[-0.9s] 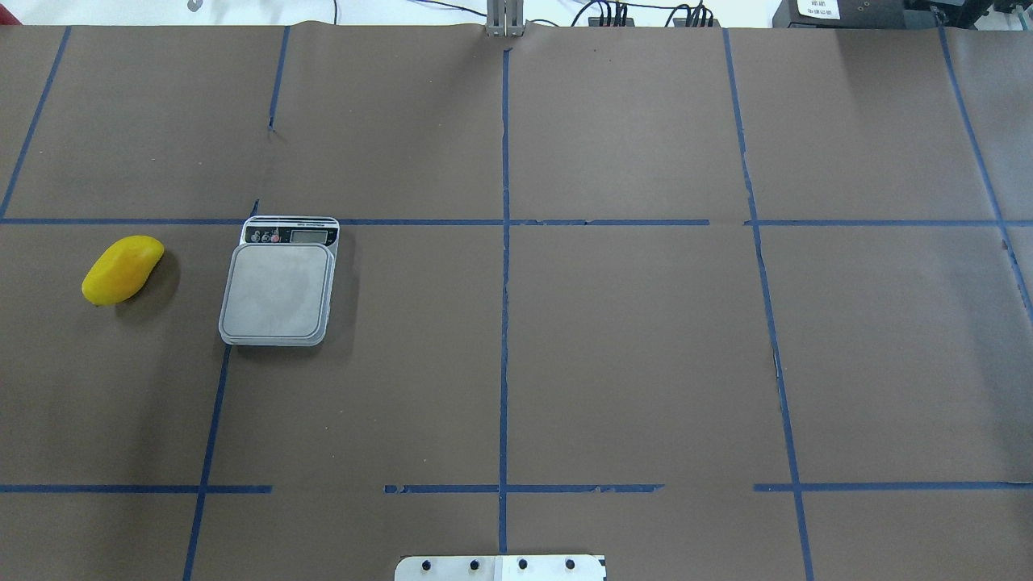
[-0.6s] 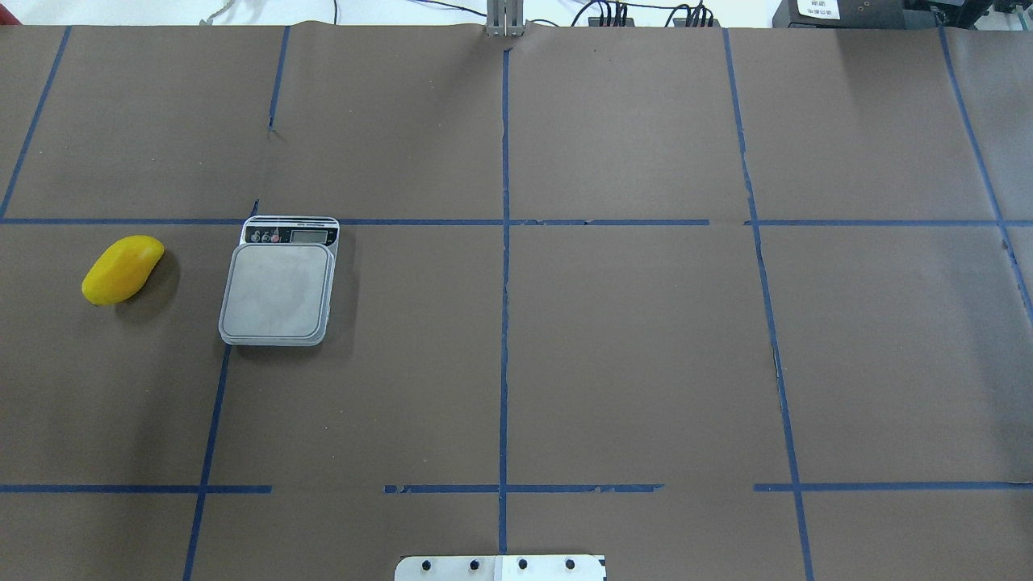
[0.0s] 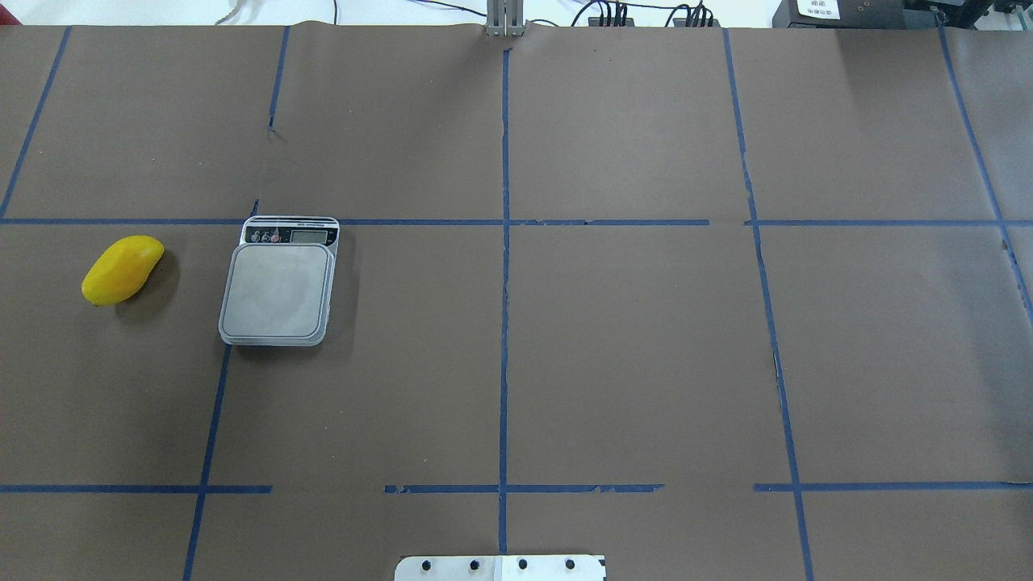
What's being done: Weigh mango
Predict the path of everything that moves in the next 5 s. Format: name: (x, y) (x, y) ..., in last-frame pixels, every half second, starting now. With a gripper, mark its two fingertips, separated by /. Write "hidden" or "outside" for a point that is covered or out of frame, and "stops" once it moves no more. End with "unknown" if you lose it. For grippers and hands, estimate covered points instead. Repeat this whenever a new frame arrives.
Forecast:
yellow mango: (123, 270) (123, 270) (123, 270) (123, 270) (125, 270) (123, 262) (66, 201) (0, 125) (109, 158) (226, 206) (266, 233)
robot's left gripper: outside outside (32, 218)/(90, 233) (83, 254)/(136, 266) (103, 270)/(155, 282) (119, 270)/(153, 279) (61, 213)/(100, 223) outside (96, 162)/(145, 163) (222, 218)/(266, 218) (259, 243)/(298, 244)

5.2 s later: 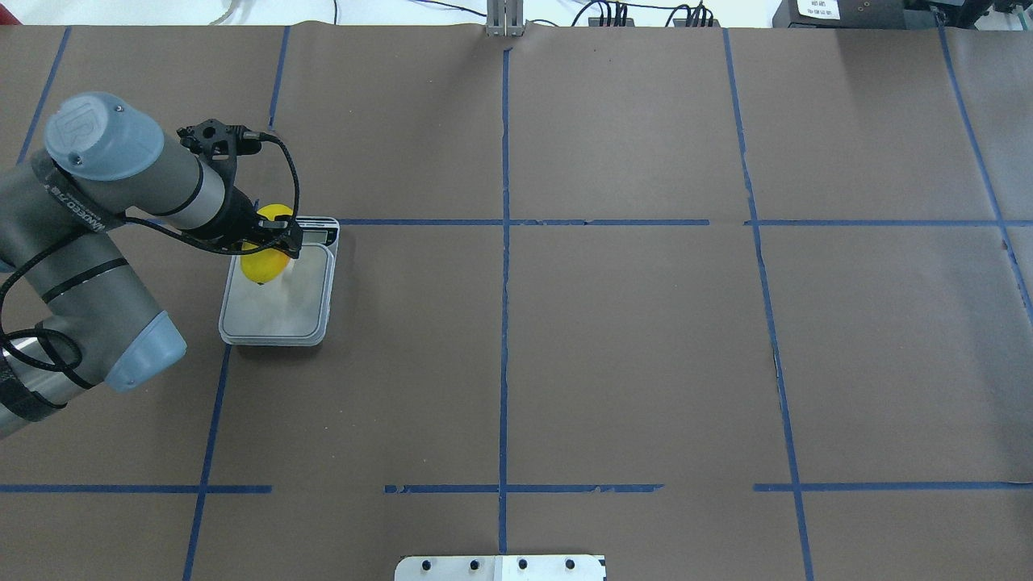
yellow mango: (270, 244) (256, 253) (250, 258) stops
robot's left gripper: (258, 250)/(296, 251) (244, 260)/(282, 261) (239, 264)/(278, 265) (225, 262)/(283, 264) (218, 236)/(278, 242) (74, 119)/(150, 134) outside outside outside outside outside

